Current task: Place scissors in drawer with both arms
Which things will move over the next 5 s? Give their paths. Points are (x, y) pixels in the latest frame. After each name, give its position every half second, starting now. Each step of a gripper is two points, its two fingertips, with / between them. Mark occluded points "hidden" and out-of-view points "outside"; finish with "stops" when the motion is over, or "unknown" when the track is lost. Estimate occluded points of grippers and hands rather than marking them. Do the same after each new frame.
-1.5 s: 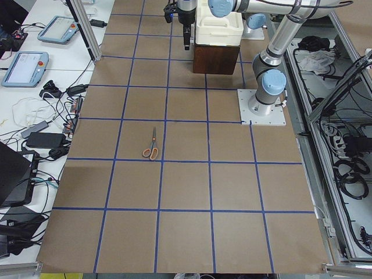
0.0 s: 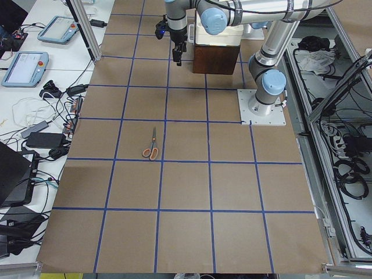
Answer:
robot's left gripper: (180, 65)/(184, 53) (169, 82)/(178, 69) (160, 101)/(173, 90) (151, 121)/(167, 114) (148, 138)/(164, 133) (145, 142)/(161, 139) (144, 143)/(160, 141) (145, 144)/(161, 142) (146, 146)/(161, 144) (146, 146)/(161, 144) (150, 146)/(157, 145)
robot's right gripper: (176, 9)/(168, 4) (182, 11)/(171, 7) (185, 13)/(173, 11) (182, 14)/(169, 13) (185, 19)/(172, 19) (186, 24)/(173, 26) (187, 29)/(174, 32) (190, 31)/(177, 35) stops

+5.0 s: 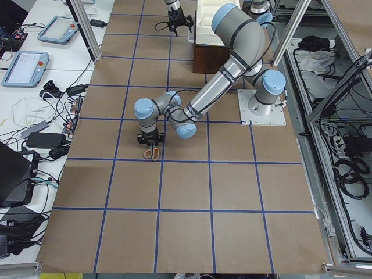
orange-handled scissors: (152, 148) (150, 142) (149, 135) stops
wooden drawer with white handle: (206, 38) (206, 38) (206, 38) (206, 38) (206, 38) (205, 38) (204, 38) (202, 38) (200, 38) (198, 38) (194, 38)
robot's left gripper: (150, 146)/(157, 145) (147, 142)/(154, 142) (145, 131)/(152, 132) (147, 129)/(153, 129) stops
robot's right gripper: (191, 34)/(178, 37) (192, 34)/(179, 38) (192, 35)/(180, 38) (192, 35)/(180, 39) (192, 36)/(179, 39) (190, 36)/(177, 39) (188, 36)/(175, 39) (185, 35)/(172, 38) (184, 36)/(171, 39) (181, 36)/(168, 38) (177, 37)/(164, 38)

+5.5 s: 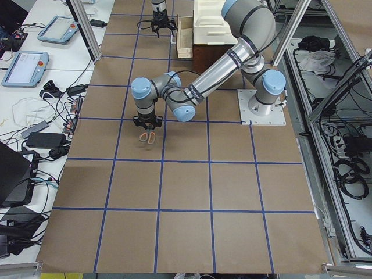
orange-handled scissors: (149, 132) (148, 130) (147, 128) (146, 125) (145, 120) (144, 116) (147, 99) (151, 81) (156, 66) (164, 52) (173, 42)
wooden drawer with white handle: (190, 38) (187, 38) (183, 38) (181, 38) stops
robot's left gripper: (147, 129)/(154, 129) (146, 127)/(153, 127) (145, 125)/(152, 126) (145, 125)/(152, 125) (144, 124)/(151, 124) (143, 114)/(149, 115) (144, 98)/(151, 98) (149, 80)/(155, 80) (154, 64)/(160, 65) (161, 51)/(168, 52) (172, 41)/(178, 41)
robot's right gripper: (173, 37)/(160, 39) (170, 36)/(157, 38) (167, 36)/(154, 37) (164, 38)/(151, 39) (163, 38)/(150, 39) (162, 39)/(149, 39) (162, 35)/(149, 36) (165, 25)/(151, 25) (177, 5)/(163, 4) outside outside

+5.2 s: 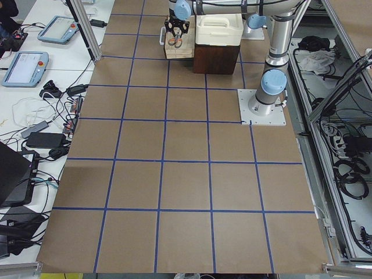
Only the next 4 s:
orange-handled scissors: (176, 38) (179, 37) (180, 38) (180, 42) (180, 45) stops
robot's left gripper: (175, 39)/(181, 39) (178, 36)/(184, 37) (179, 37)/(185, 37) (174, 34)/(187, 33) (163, 35)/(176, 29) (155, 45)/(163, 35) (160, 55)/(162, 43) (168, 54)/(169, 42) (172, 56)/(172, 43)

